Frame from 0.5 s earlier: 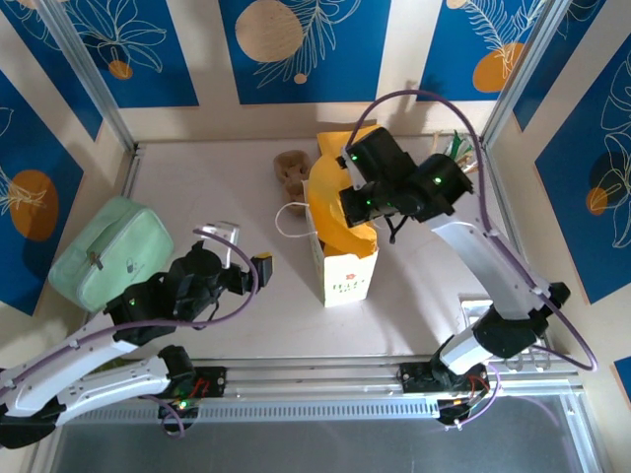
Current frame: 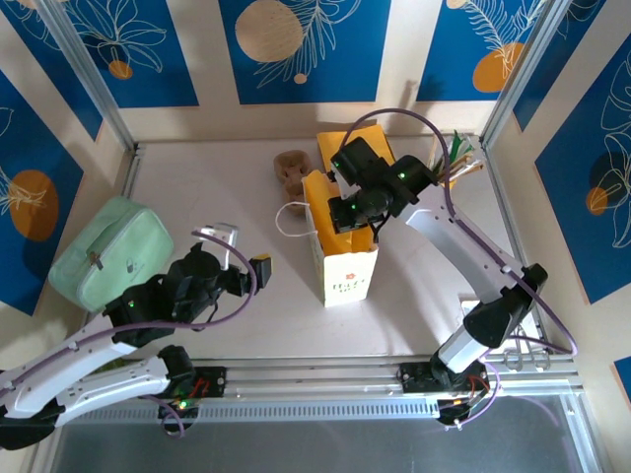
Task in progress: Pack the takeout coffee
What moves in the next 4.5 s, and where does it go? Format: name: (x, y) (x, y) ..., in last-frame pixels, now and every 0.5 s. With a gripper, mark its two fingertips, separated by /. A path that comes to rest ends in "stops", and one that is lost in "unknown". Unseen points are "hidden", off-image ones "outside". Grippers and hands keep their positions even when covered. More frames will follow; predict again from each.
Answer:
yellow paper napkin: (339, 216) (339, 217) (339, 219) (339, 221) (341, 230) stops
robot's left gripper: (227, 245)/(266, 256) (227, 246)/(265, 256) (227, 246)/(265, 257) (227, 247)/(266, 258) (227, 248)/(265, 257) (226, 247)/(264, 257) (205, 231)/(246, 238) (176, 235)/(216, 236) (175, 244)/(211, 246) (187, 230)/(222, 233)
robot's right gripper: (340, 222)/(341, 222) (342, 233)/(344, 232) (335, 221)/(347, 219) (328, 207)/(338, 206) (325, 217)/(336, 216) (334, 184)/(350, 182) (390, 209)/(418, 209) (429, 226)/(465, 238) (415, 232)/(449, 238) (401, 222)/(433, 221)

